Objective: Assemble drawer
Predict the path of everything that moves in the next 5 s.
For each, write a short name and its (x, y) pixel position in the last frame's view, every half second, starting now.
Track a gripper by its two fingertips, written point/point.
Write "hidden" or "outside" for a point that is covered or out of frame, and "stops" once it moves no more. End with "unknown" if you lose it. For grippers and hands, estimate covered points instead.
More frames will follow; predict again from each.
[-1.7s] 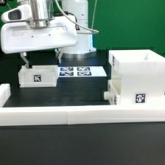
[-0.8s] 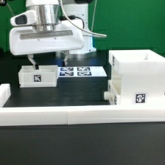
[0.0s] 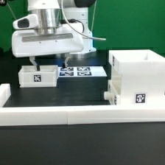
small white drawer with knob: (38, 76) (38, 76) (38, 76) (38, 76) (40, 76) (44, 73) (55, 68) (72, 69) (78, 70) (76, 72) (79, 73)
gripper: (38, 71)/(60, 69) (52, 77)/(73, 76) (45, 78)/(66, 77) (52, 77)/(58, 77) (54, 77)/(56, 77) (57, 71)/(58, 71) (71, 68)/(72, 68) (89, 67)/(91, 66) (93, 69)/(94, 69) (81, 72)/(82, 72) (79, 73)/(79, 73)

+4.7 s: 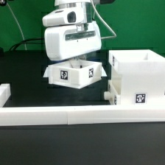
small white drawer with knob: (75, 73) (81, 73) (83, 76) (84, 78) (86, 78) (89, 77) (92, 78) (95, 78) (98, 78) stops
gripper: (79, 73)/(80, 73) (78, 73)/(79, 73) (77, 73)/(77, 73) (79, 76)/(79, 75) (81, 75)/(81, 75) (81, 76)/(81, 75) (84, 76)/(85, 75) (88, 76)/(89, 75) stops

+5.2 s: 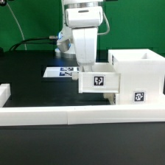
small white drawer with knob: (98, 78) (99, 78) (99, 78) (98, 78) (97, 78) (99, 78) (99, 78) (99, 78) (99, 78) (101, 78) (102, 78)
gripper: (88, 76)/(88, 76) (87, 77)/(87, 76) (87, 77)/(87, 76) (86, 77)/(86, 76) (84, 77)/(84, 77) (86, 77)/(86, 77) (87, 77)/(87, 77) (86, 77)/(86, 77) (86, 77)/(85, 77) (88, 77)/(88, 77) (90, 77)/(89, 76)

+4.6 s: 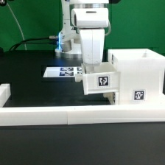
small white drawer with knob: (102, 78) (102, 78) (103, 78) (103, 78) (103, 77) (101, 77) (103, 77) (105, 77) (107, 77) stops
gripper: (89, 77)/(89, 77) (90, 77)/(89, 76) (92, 77)/(91, 76) (90, 77)/(90, 77) (91, 77)/(91, 76) (88, 77)/(88, 77) (90, 77)/(90, 77) (92, 77)/(92, 77) (93, 77)/(93, 77) (94, 77)/(92, 75) (93, 62)/(89, 60)

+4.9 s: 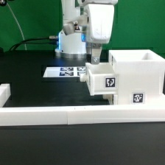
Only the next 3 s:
small white drawer with knob: (108, 78) (108, 78) (108, 78) (110, 78) (117, 78) (127, 78) (131, 78)
gripper: (95, 64)/(90, 62) (77, 61)/(73, 59) (69, 70)/(63, 67) (63, 81)/(58, 74) (83, 83)/(78, 75) (95, 83)/(90, 75) (99, 83)/(94, 75)

